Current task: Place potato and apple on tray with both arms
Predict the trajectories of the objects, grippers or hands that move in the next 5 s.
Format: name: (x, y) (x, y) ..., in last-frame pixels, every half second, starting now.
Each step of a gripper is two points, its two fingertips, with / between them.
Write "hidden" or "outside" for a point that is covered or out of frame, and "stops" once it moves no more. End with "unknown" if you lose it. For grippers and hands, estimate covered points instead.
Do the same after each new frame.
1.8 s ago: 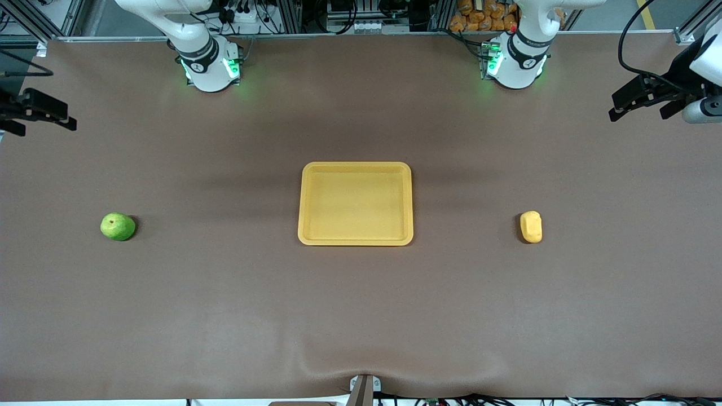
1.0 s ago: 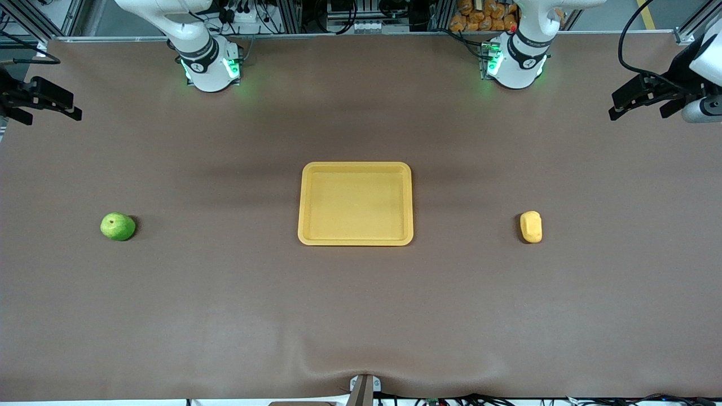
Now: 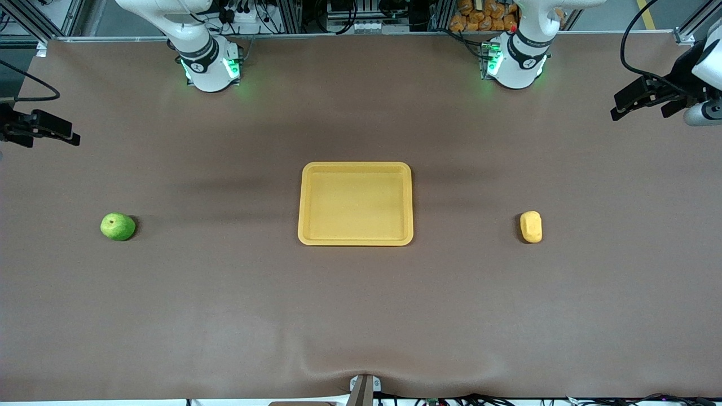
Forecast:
robot's left gripper: (618, 120)/(666, 116) (611, 124)/(659, 120) (600, 143)/(645, 139) (577, 172)/(618, 169) (561, 196)/(599, 194) (546, 210)/(581, 206) (535, 220)/(567, 216) (530, 223)/(561, 217) (524, 224)/(554, 218) (520, 227)/(548, 221) (522, 227)/(547, 222)
robot's right gripper: (34, 143)/(78, 141) (32, 153)/(74, 153) (39, 172)/(78, 174) (48, 189)/(85, 193) (59, 205)/(93, 209) (72, 212)/(102, 218) (81, 220)/(109, 227) (92, 222)/(119, 229) (98, 224)/(125, 230) (108, 225)/(130, 230) (112, 218)/(134, 223)

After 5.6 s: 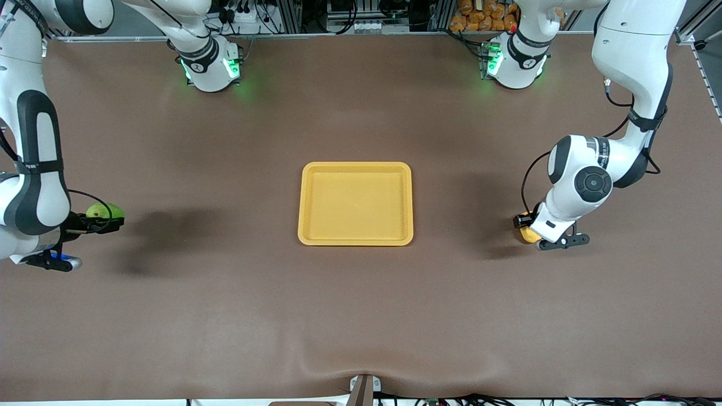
green apple: (105, 218) (109, 213) (126, 206) (150, 207) (178, 206) (197, 203) (227, 201) (252, 199) (275, 197) (295, 196) (315, 195)
yellow potato: (530, 228) (530, 229) (532, 232) (515, 227) (486, 220) (467, 215) (433, 210) (413, 207) (400, 205) stops
robot's left gripper: (523, 227)/(544, 223) (526, 228)/(541, 225) (528, 232)/(543, 230) (512, 227)/(528, 226) (483, 222)/(499, 222) (458, 219)/(474, 218) (427, 215)/(443, 214) (409, 213)/(424, 211) (396, 205)/(411, 204) (391, 206)/(406, 205) (389, 206)/(408, 204)
robot's right gripper: (98, 216)/(122, 220) (102, 212)/(127, 215) (119, 204)/(144, 208) (142, 204)/(167, 210) (170, 201)/(195, 209) (189, 198)/(215, 207) (218, 195)/(243, 205) (244, 192)/(269, 204) (264, 187)/(288, 200) (286, 189)/(309, 202) (303, 190)/(325, 203)

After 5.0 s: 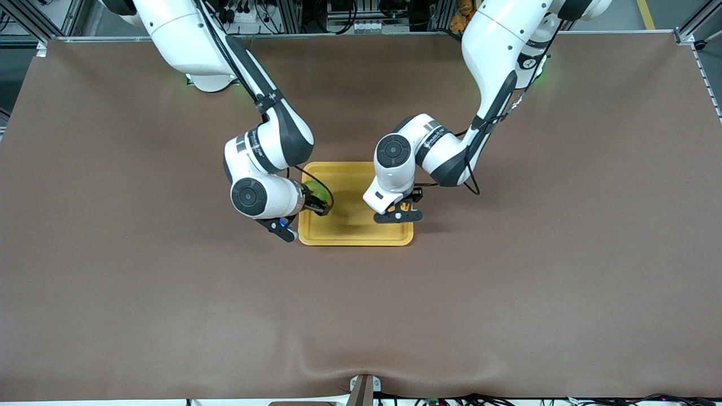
robot's left gripper: (389, 206)/(408, 204) (387, 210)/(417, 207) (423, 215)/(457, 210) (459, 207)/(496, 199) (507, 187)/(547, 174) (577, 165)/(625, 156) (610, 147)/(661, 138) (611, 141)/(662, 133) (609, 137)/(659, 132) (609, 128)/(660, 124) (607, 128)/(658, 124)
robot's right gripper: (303, 190)/(325, 203) (312, 194)/(332, 207) (314, 198)/(333, 211) (311, 199)/(331, 215) (304, 192)/(327, 210) (296, 201)/(321, 221) (274, 204)/(299, 226) (249, 207)/(274, 232) (208, 206)/(233, 231) (177, 201)/(205, 225) (126, 184)/(156, 204)

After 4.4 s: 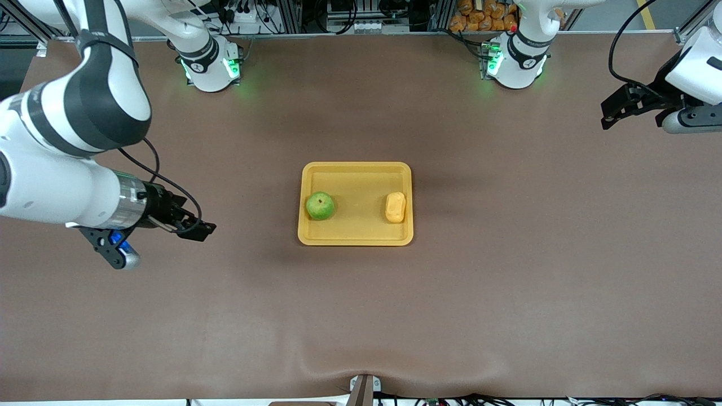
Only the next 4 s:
robot's right gripper: (186, 203)/(213, 228) (141, 189)/(170, 211) (90, 171)/(123, 187) (58, 140)/(97, 149) (55, 129)/(98, 131) (49, 114)/(94, 114) (32, 120)/(80, 118) (29, 127)/(78, 123) (28, 127)/(77, 123)

